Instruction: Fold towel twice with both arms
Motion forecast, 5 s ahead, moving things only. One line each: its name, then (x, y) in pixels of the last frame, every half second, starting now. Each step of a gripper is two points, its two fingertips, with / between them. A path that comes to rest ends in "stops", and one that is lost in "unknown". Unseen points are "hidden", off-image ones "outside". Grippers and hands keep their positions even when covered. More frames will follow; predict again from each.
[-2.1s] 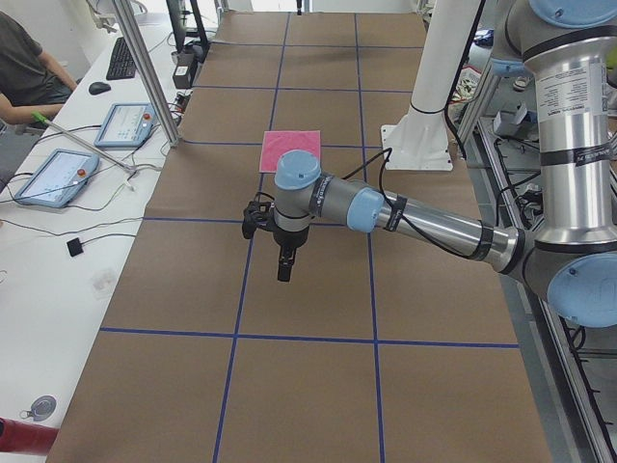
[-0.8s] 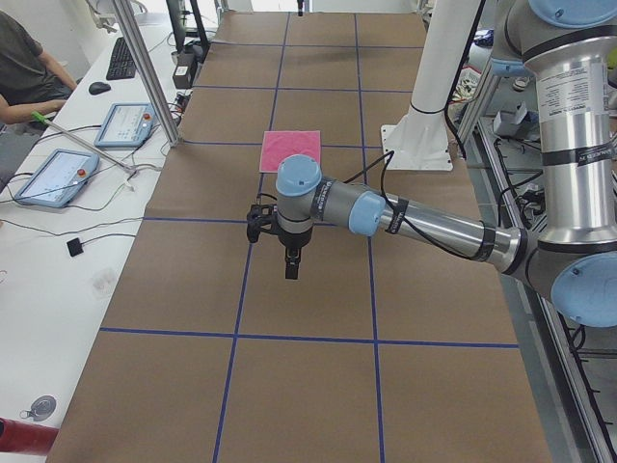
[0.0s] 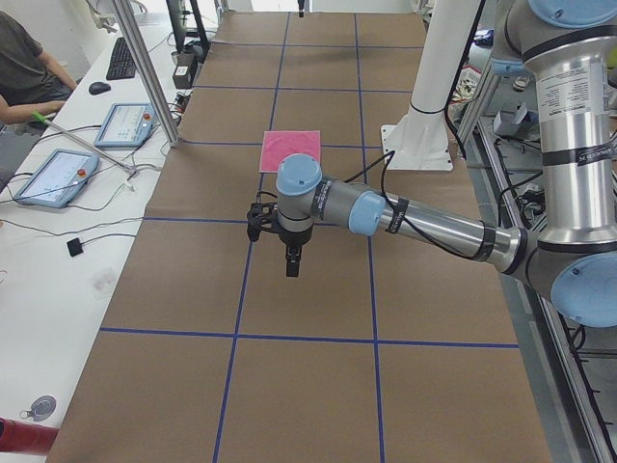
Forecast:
robot's left gripper: (292, 273)/(294, 243) (290, 269)/(292, 239) (285, 237)/(283, 209) (288, 195)/(283, 171) (299, 182)/(294, 160) (303, 178)/(297, 158) stops
robot's right gripper: (302, 18)/(302, 12) (301, 24)/(301, 19) (295, 46)/(299, 41) (299, 75)/(306, 71) (311, 110)/(321, 105) (313, 129)/(323, 123) (312, 132)/(321, 126) (312, 133)/(320, 128) (312, 134)/(319, 130) (314, 134)/(317, 132) (316, 131)/(316, 130)

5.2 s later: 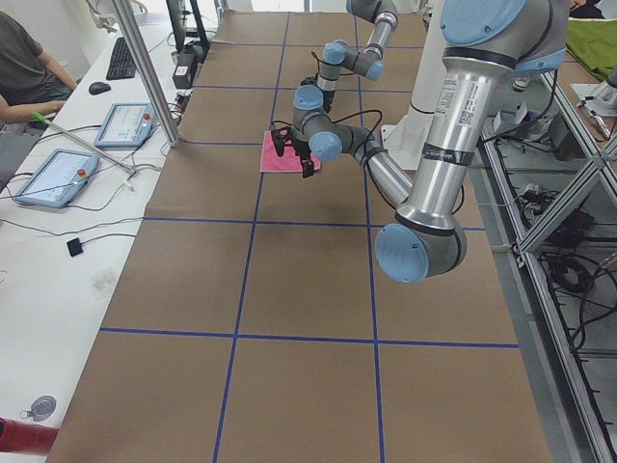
robot's left gripper: (305, 176)/(298, 156) (307, 172)/(300, 152) (310, 165)/(302, 147) (322, 165)/(313, 148) (327, 167)/(319, 151) (328, 168)/(322, 157) (328, 169)/(323, 160) (326, 166)/(325, 164) (325, 158)/(325, 158) (314, 147)/(314, 147) (292, 144)/(292, 144)
robot's right gripper: (316, 129)/(316, 129) (319, 127)/(319, 127) (326, 126)/(326, 126) (327, 126)/(327, 126) (327, 126)/(328, 125) (328, 125)/(328, 125) (328, 125)/(328, 125) (327, 125)/(327, 125) (324, 122)/(324, 122) (313, 116)/(313, 116) (296, 118)/(297, 118)

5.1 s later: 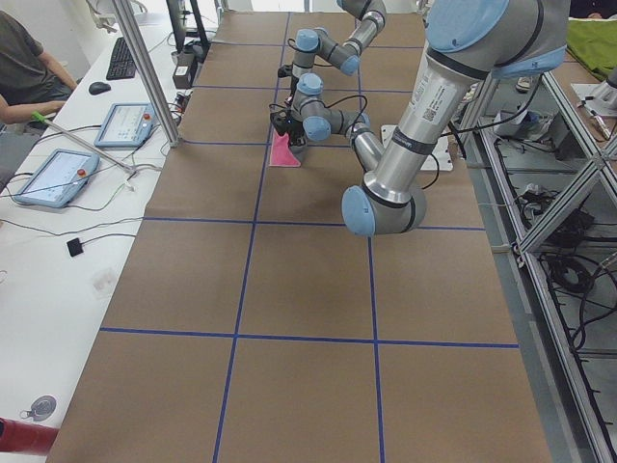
robot's left gripper: (290, 145)/(290, 145) (283, 151)/(282, 151) (279, 152)/(279, 152) (277, 156)/(277, 156) (275, 157)/(275, 156) (276, 164)/(268, 151) (277, 161)/(266, 143) stops
robot's right gripper: (295, 119)/(295, 119) (286, 120)/(286, 120) (280, 121)/(280, 121) (277, 123)/(277, 123) (274, 123)/(275, 123) (263, 120)/(274, 117) (266, 116)/(282, 113) (280, 123)/(296, 120) (287, 127)/(298, 125) (288, 127)/(296, 125) (293, 126)/(293, 126)

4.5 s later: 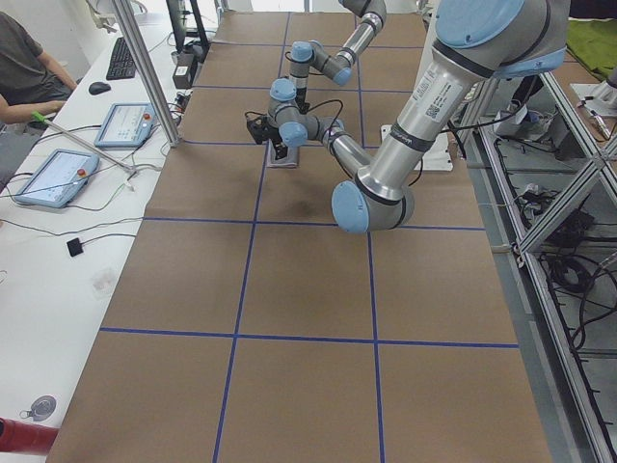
pink and grey towel: (283, 147) (284, 147) (288, 148) (298, 149) (309, 150) (314, 152) (316, 155) stops
robot's left gripper: (277, 158)/(266, 141) (277, 158)/(266, 141) (277, 158)/(266, 141) (277, 157)/(266, 139) (280, 153)/(269, 135) (281, 153)/(270, 135) (282, 153)/(271, 135) (285, 155)/(274, 138) (308, 155)/(296, 138) (337, 161)/(325, 146) (352, 163)/(339, 150)
robot's right gripper: (288, 127)/(296, 125) (293, 126)/(293, 126) (301, 125)/(301, 125) (322, 130)/(322, 130) (334, 138)/(335, 137) (339, 146)/(339, 146) (340, 149)/(340, 149) (333, 146)/(343, 144) (309, 122)/(328, 120) (294, 109)/(311, 107) (292, 108)/(309, 106)

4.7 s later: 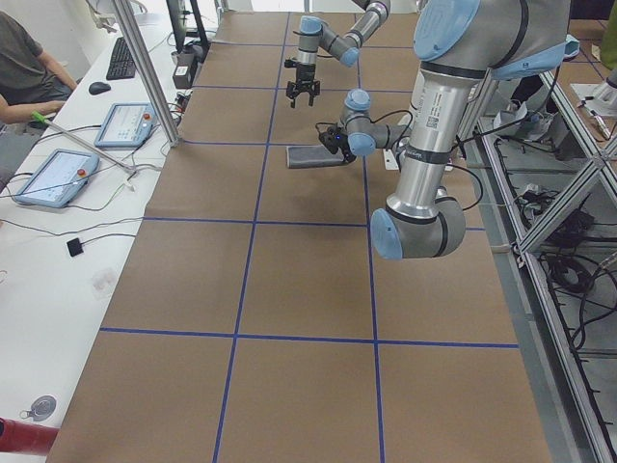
pink and grey towel: (318, 155) (318, 155) (318, 155) (318, 155) (317, 155) (315, 155) (312, 156) (308, 157) (304, 157) (293, 154) (287, 151)
robot's left gripper: (343, 162)/(330, 148) (354, 163)/(342, 150) (353, 163)/(343, 153) (351, 164)/(343, 156) (346, 159)/(346, 159) (342, 151)/(341, 151) (336, 154)/(336, 153) (319, 154)/(319, 153) (308, 145)/(308, 145) (289, 142)/(289, 141) (280, 134)/(280, 134)

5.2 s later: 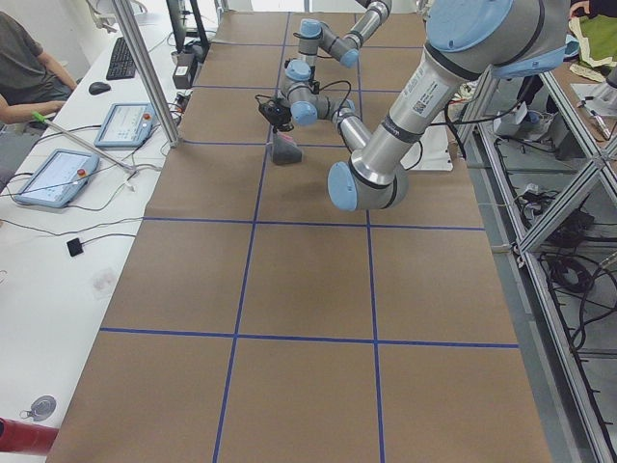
robot's left gripper: (276, 132)/(275, 132) (266, 136)/(266, 136) (262, 136)/(262, 136) (263, 135)/(253, 124) (275, 135)/(260, 119) (279, 142)/(264, 125) stops
robot's right gripper: (293, 108)/(309, 106) (293, 108)/(309, 106) (293, 108)/(309, 106) (293, 110)/(309, 108) (286, 115)/(303, 113) (276, 127)/(293, 125) (275, 135)/(290, 133) (275, 138)/(287, 136) (272, 140)/(283, 138) (275, 140)/(279, 139) (281, 134)/(281, 134)

